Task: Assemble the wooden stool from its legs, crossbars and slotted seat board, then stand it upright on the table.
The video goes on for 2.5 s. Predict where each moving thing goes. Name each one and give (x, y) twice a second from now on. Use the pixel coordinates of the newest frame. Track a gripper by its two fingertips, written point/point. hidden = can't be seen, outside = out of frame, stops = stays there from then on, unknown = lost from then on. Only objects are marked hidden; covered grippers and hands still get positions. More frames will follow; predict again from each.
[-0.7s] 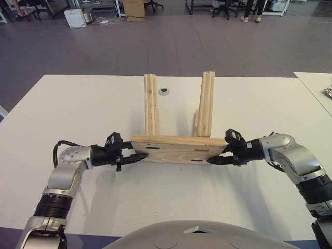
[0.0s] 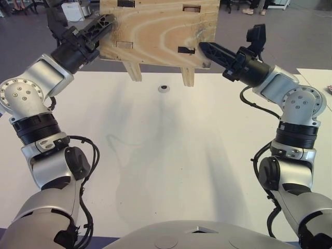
wooden stool: (160, 36) (167, 75) (163, 86) stops
left gripper: (114, 17)/(115, 24) (130, 56)/(128, 65) (112, 54)/(103, 74) (114, 77)/(100, 90) (115, 99)/(98, 106) (116, 113)/(96, 116)
right gripper: (199, 45)/(200, 49) (198, 53)/(201, 63) (205, 61)/(212, 78) (213, 81)/(225, 91) (221, 101)/(238, 105) (225, 113)/(245, 113)

